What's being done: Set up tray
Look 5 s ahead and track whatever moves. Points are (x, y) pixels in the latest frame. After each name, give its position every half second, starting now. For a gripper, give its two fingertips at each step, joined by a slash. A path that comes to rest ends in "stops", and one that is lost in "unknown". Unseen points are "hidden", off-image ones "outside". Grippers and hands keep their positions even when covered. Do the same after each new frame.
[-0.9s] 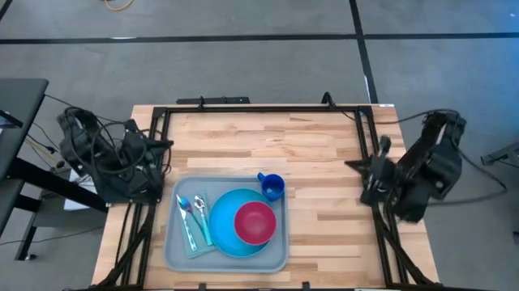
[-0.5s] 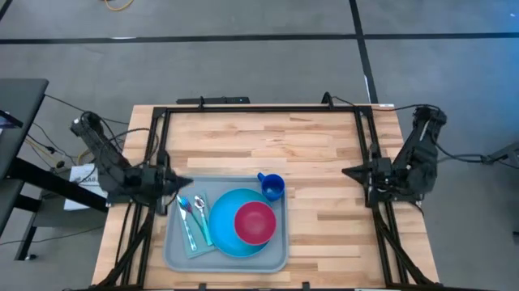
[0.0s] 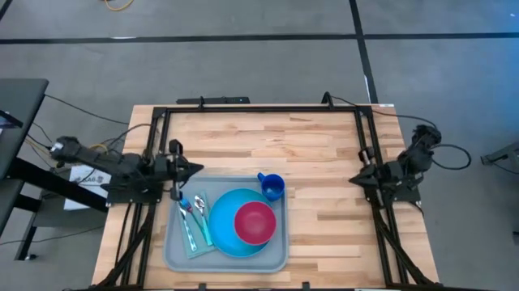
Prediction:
robot's right gripper: (348, 181)/(348, 181) (341, 183)/(341, 183) (329, 178)/(329, 178) stops

